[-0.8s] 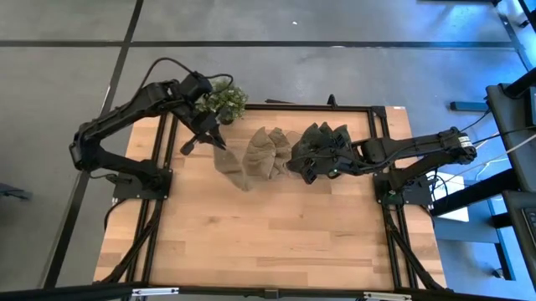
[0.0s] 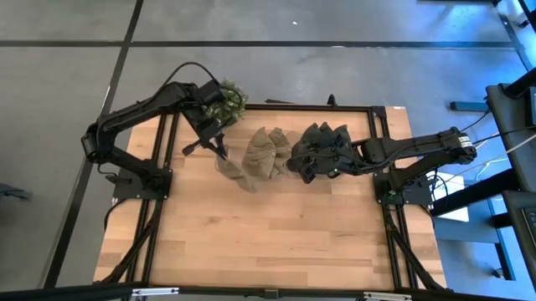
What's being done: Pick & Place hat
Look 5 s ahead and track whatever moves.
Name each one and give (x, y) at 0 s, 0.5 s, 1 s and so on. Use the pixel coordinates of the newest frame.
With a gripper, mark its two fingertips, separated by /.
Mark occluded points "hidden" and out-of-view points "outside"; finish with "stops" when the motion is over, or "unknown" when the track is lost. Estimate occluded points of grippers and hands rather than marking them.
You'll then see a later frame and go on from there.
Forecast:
tan bucket hat: (234, 171) (236, 166) (241, 158) (244, 155) stops
robot's left gripper: (226, 160)/(226, 160) (234, 153)/(234, 153) (246, 140)/(245, 141) (246, 131)/(245, 134) (248, 119)/(246, 126) (229, 128)/(227, 136) (208, 138)/(207, 145) (214, 150)/(214, 157) (209, 152)/(208, 159) stops
robot's right gripper: (297, 156)/(306, 148) (297, 156)/(306, 148) (297, 156)/(306, 148) (298, 157)/(306, 147) (298, 157)/(307, 147) (308, 165)/(316, 153) (334, 183)/(333, 170) (345, 194)/(339, 181) (350, 195)/(343, 183) (350, 194)/(343, 183) (342, 193)/(338, 181)

